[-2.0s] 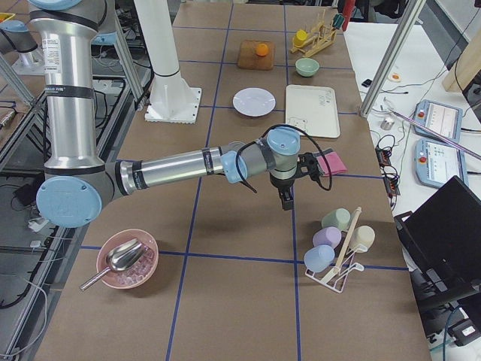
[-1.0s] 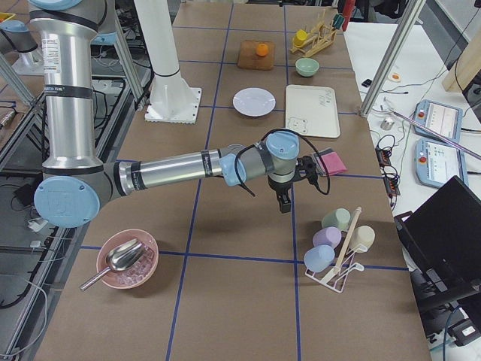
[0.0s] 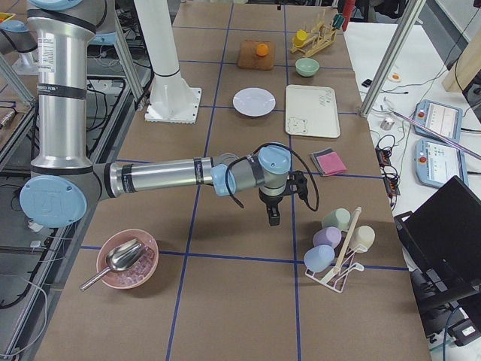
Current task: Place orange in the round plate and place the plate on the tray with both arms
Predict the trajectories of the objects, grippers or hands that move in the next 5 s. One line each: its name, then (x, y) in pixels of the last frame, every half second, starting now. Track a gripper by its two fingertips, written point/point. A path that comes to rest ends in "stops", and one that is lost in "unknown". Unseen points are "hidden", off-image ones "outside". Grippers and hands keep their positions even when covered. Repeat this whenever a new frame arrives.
robot's left gripper: (285, 3)/(279, 9) (284, 3)/(278, 10) (284, 4)/(278, 11) (279, 15)/(274, 21) (271, 31)/(266, 38) (267, 38)/(261, 46) (266, 41)/(260, 48) (266, 42)/(259, 49) (267, 47)/(260, 54) (267, 48)/(260, 55) (263, 50)/(258, 55)

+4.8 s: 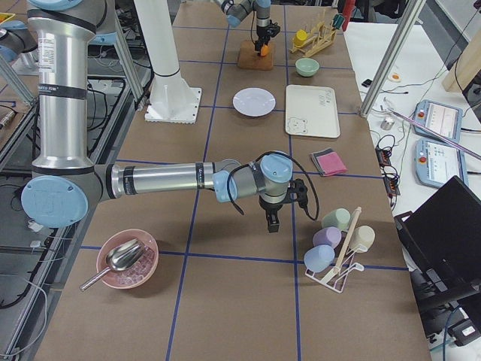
orange: (262, 50) (262, 60) (262, 70) (259, 82) (255, 94) (253, 101) stops
robot's left gripper: (265, 49)/(259, 55) (264, 51)/(261, 55) (265, 66)/(264, 71) (261, 91)/(260, 97) (256, 98)/(254, 106) (256, 99)/(253, 107) (258, 93)/(255, 102) (264, 72)/(259, 80) (282, 45)/(274, 52) (287, 36)/(279, 42) (287, 35)/(279, 42)
robot's right gripper: (266, 205)/(270, 228) (267, 204)/(271, 227) (267, 202)/(272, 225) (267, 196)/(273, 218) (268, 189)/(275, 210) (270, 183)/(279, 203) (271, 171)/(278, 191) (271, 148)/(272, 167) (264, 115)/(261, 133) (260, 96)/(253, 112) (259, 94)/(251, 110)

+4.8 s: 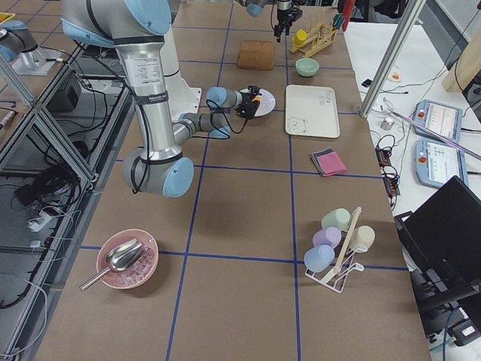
orange: (253, 102) (253, 102) (253, 102) (253, 102) (253, 102) (255, 102) (257, 101) (258, 101) (264, 100) (275, 100) (293, 100)
white round plate: (254, 102) (254, 102) (254, 102) (254, 102) (254, 102) (255, 101) (256, 101) (257, 100) (260, 99) (270, 98) (287, 98)
robot's right gripper: (261, 95)/(253, 111) (256, 94)/(249, 110) (254, 100)/(247, 116) (255, 103)/(247, 117) (257, 104)/(249, 118) (257, 106)/(250, 118) (255, 109)/(250, 118) (252, 113)/(251, 115) (254, 110)/(253, 111) (262, 103)/(261, 104) (276, 98)/(276, 99)

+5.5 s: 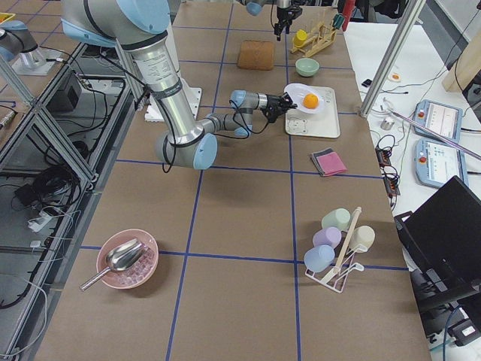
robot's left gripper: (287, 34)/(279, 40) (287, 34)/(279, 40) (287, 34)/(279, 40) (287, 34)/(279, 40) (287, 34)/(279, 40) (287, 34)/(279, 40) (288, 32)/(280, 38) (291, 28)/(282, 34) (295, 12)/(287, 18) outside/(287, 5) outside/(284, 2)
robot's right gripper: (296, 106)/(296, 107) (301, 109)/(301, 110) (302, 110)/(301, 111) (306, 102)/(299, 113) (292, 92)/(284, 108) (272, 99)/(267, 117) (267, 120)/(267, 138) (280, 157)/(287, 174) (280, 196)/(293, 215) (265, 224)/(280, 246) (262, 227)/(277, 249)

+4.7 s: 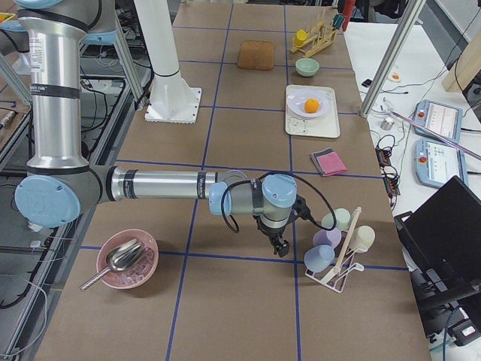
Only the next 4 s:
robot's left gripper: outside/(286, 3) outside/(283, 2) outside/(275, 3) outside/(273, 4) outside/(273, 2) outside/(268, 0) outside outside outside
robot's right gripper: (261, 229)/(276, 251) (266, 221)/(280, 244) (271, 212)/(284, 235) (274, 212)/(286, 236) (274, 212)/(287, 235) (273, 212)/(286, 235) (272, 205)/(286, 227) (266, 208)/(279, 231) (264, 212)/(275, 236)

